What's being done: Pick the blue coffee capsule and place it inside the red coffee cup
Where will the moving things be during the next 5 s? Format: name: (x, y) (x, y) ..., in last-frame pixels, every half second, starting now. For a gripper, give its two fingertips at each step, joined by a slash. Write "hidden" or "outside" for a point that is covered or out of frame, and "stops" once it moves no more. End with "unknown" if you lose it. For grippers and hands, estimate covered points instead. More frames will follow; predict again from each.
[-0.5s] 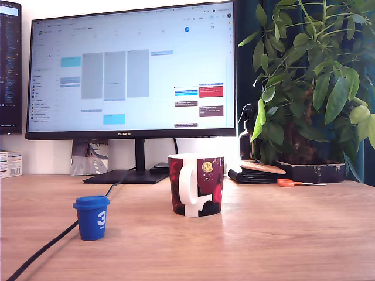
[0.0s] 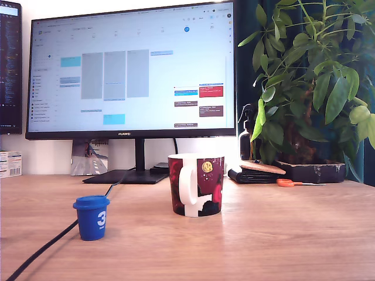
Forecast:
blue coffee capsule: (91, 218) (91, 218) (91, 218) (91, 218) (92, 219) (92, 220) (133, 142) (160, 107) (183, 121) (187, 139) hidden
gripper: outside (32, 134)/(33, 132) (77, 168)/(95, 165) (93, 197)/(124, 198) (109, 201)/(127, 201) (114, 201)/(126, 201) (149, 128)/(161, 125) (172, 92)/(182, 86) (193, 106)/(204, 100) (196, 114)/(210, 108) (191, 106)/(210, 97)

